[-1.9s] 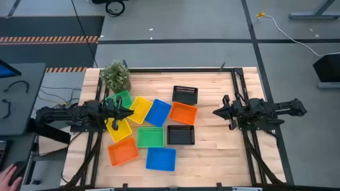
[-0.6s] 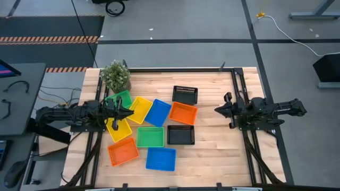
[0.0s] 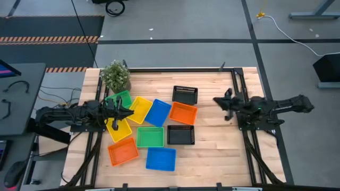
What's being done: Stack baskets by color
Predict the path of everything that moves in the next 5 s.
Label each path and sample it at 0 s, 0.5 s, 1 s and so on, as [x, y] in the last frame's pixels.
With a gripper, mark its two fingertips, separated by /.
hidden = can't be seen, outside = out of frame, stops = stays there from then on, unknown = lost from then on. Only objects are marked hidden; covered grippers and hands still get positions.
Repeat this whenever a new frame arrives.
black plastic basket: [185, 95] [185, 95] [185, 95] [187, 92] [192, 87] [199, 83] [206, 80] [210, 77] stops
robot's right gripper: [212, 99]/[212, 98] [197, 92]/[197, 92] [199, 100]/[197, 97] [197, 99]/[195, 97] [199, 92]/[199, 92] [208, 90]/[208, 90] [210, 88]/[210, 88] [211, 89]/[211, 85] [212, 89]/[211, 85] [210, 85]/[210, 81] [199, 112]/[198, 108]

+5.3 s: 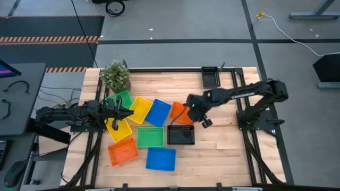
orange plastic basket: [183, 113] [183, 113] [182, 112] [182, 96] [189, 81] [194, 77] stops
blue plastic basket: [158, 113] [158, 113] [158, 112] [160, 107] stops
robot's right gripper: [194, 120]/[191, 116] [196, 118]/[192, 114] [193, 118]/[191, 116] [188, 106]/[188, 105] [194, 85]/[194, 85] [195, 86]/[196, 86] [195, 89]/[195, 86] [196, 78]/[197, 75] [209, 76]/[210, 75] [204, 76]/[204, 76] [196, 79]/[196, 79]

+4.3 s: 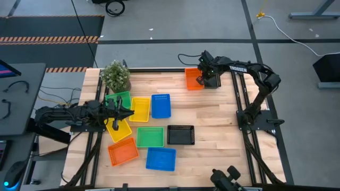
black plastic basket: [181, 135] [181, 135] [181, 135] [181, 135] [181, 135] [181, 135] [181, 135] [181, 135] [181, 135] [182, 135] [190, 139]
robot's right gripper: [204, 76]/[205, 76] [204, 73]/[204, 73] [190, 94]/[190, 94] [188, 90]/[188, 90] [183, 89]/[183, 89] [166, 112]/[165, 111] [157, 117]/[157, 112] [164, 139]/[162, 134] [165, 143]/[162, 139] stops

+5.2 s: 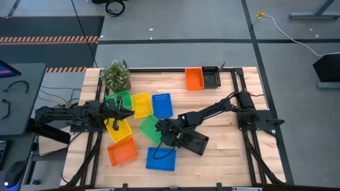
green plastic basket: [154, 129] [160, 96] [168, 77] [177, 79] stops
robot's right gripper: [161, 141]/[160, 141] [156, 123]/[156, 123] [167, 83]/[167, 83] [173, 89]/[173, 89] [174, 90]/[174, 88] [180, 82]/[181, 79] [209, 73]/[209, 73] [204, 78]/[204, 78] [203, 74]/[203, 74] [173, 100]/[173, 99] [166, 119]/[165, 114]

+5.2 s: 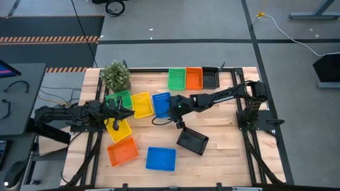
blue plastic basket: [164, 105] [163, 105] [162, 105] [158, 98] [155, 81] [159, 77] [163, 79] stops
robot's right gripper: [168, 120]/[166, 114] [168, 117]/[168, 114] [168, 117]/[167, 115] [162, 108]/[162, 108] [155, 90]/[155, 90] [159, 86]/[159, 85] [164, 89]/[164, 88] [163, 88]/[164, 84] [188, 109]/[188, 106] [212, 96]/[212, 96] [210, 90]/[210, 90]

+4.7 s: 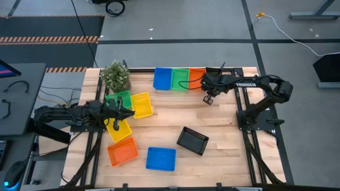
yellow plastic basket: [142, 105] [142, 105] [142, 105] [142, 105] [143, 104] [144, 96] [144, 84] [147, 82] stops
robot's right gripper: [210, 92]/[210, 92] [207, 94]/[207, 94] [169, 110]/[169, 109] [150, 118]/[149, 113] [148, 118]/[147, 114] [145, 109]/[145, 108] [147, 93]/[147, 93] [148, 92]/[148, 91] [150, 90]/[150, 90] [151, 88]/[151, 86] [148, 92]/[148, 89]

